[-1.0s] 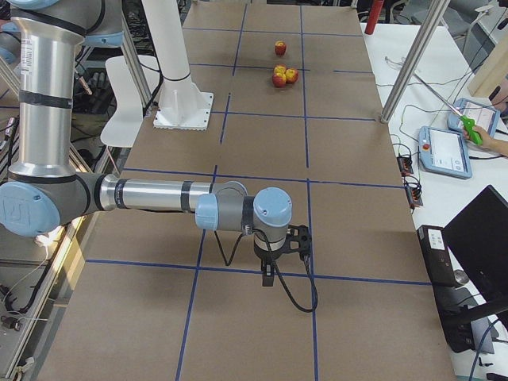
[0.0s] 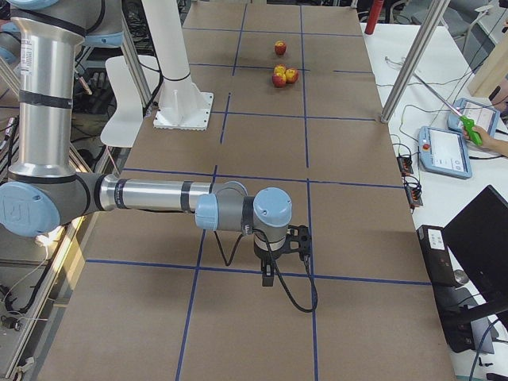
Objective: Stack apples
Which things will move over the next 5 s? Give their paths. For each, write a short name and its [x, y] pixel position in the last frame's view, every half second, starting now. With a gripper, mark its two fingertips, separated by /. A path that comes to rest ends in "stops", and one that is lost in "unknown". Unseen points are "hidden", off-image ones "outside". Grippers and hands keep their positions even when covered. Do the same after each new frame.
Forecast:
red-yellow apple: [280, 48] [280, 48] [280, 48] [280, 48] [280, 48] [280, 48] [280, 48] [280, 47] [282, 54] [283, 59] [283, 63]
robot's left gripper: outside [288, 11]/[288, 17] [285, 33]/[288, 39] [284, 44]/[286, 51] [282, 45]/[284, 53] [281, 47]/[283, 55] [279, 50]/[281, 58] [280, 50]/[281, 56] [283, 55]/[286, 59] [281, 65]/[284, 71] [282, 67]/[285, 72]

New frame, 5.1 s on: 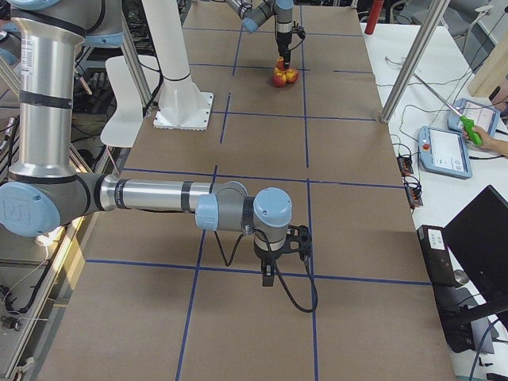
robot's left gripper: [282, 67]/[285, 73] [282, 69]/[286, 74] [282, 68]/[286, 74] [287, 51]/[291, 58] [294, 23]/[295, 30] outside outside stops

